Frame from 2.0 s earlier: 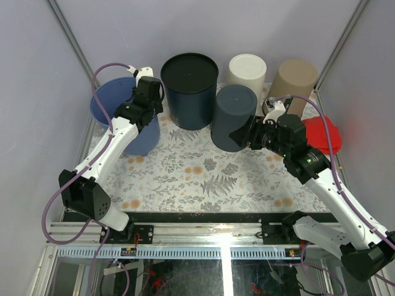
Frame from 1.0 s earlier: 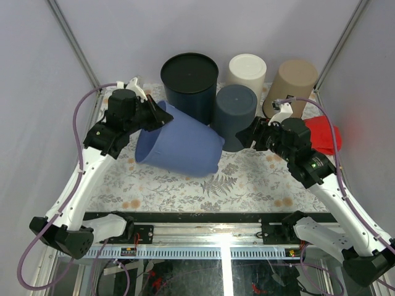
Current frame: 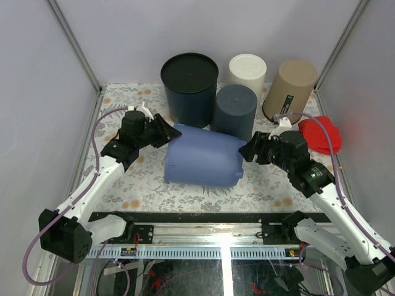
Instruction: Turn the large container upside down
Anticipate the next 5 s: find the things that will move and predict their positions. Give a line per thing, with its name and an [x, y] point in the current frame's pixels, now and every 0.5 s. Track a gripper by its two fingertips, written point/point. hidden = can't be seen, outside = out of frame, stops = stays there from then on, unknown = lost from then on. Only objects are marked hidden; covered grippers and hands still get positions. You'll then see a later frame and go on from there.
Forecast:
large blue bucket: [204, 156] [203, 155] [202, 155] [201, 154] [200, 153] [197, 153] [198, 153] [199, 152] [202, 152] [213, 152] [225, 152]
slate gray bin: [233, 118] [233, 118] [233, 118] [234, 117] [233, 116] [233, 115] [233, 114] [234, 113] [235, 113] [236, 111] [237, 110]
robot's left gripper: [176, 135]/[180, 132] [168, 133]/[177, 130] [168, 133]/[176, 132] [163, 134]/[171, 133] [165, 133]/[167, 132] [162, 134]/[164, 134] [166, 134]/[167, 133] [166, 134]/[168, 133] [167, 134]/[171, 132] [180, 133]/[184, 131] [197, 133]/[201, 132]
robot's right gripper: [240, 149]/[253, 149] [234, 159]/[246, 160] [230, 157]/[241, 157] [229, 156]/[240, 157] [227, 154]/[238, 154] [225, 153]/[235, 154] [217, 139]/[226, 138] [218, 139]/[227, 138] [225, 155]/[237, 154] [238, 150]/[250, 150] [243, 149]/[254, 149]

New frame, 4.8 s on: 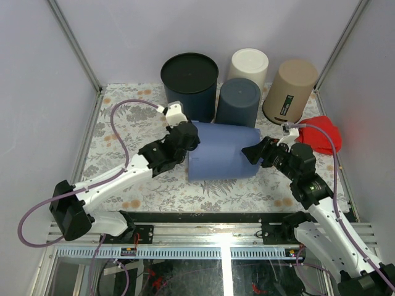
large blue bucket: [223, 151] [228, 153] [228, 152] [227, 152] [219, 151] [205, 146] [202, 143] [193, 151] [195, 155] [203, 161] [204, 166]
robot's left gripper: [192, 132]/[196, 131] [195, 134]/[200, 133] [192, 132]/[198, 131] [193, 131]/[194, 131] [183, 135]/[183, 135] [165, 138]/[165, 138] [159, 149]/[160, 149] [158, 160]/[158, 160] [155, 160]/[162, 156] [148, 157]/[165, 149] [141, 145]/[161, 135]
robot's right gripper: [242, 149]/[254, 149] [243, 149]/[254, 149] [242, 148]/[253, 149] [242, 151]/[254, 151] [244, 144]/[255, 143] [242, 140]/[253, 139] [242, 136]/[253, 136] [241, 137]/[253, 137] [240, 139]/[254, 139] [238, 142]/[252, 143] [245, 134]/[262, 136]

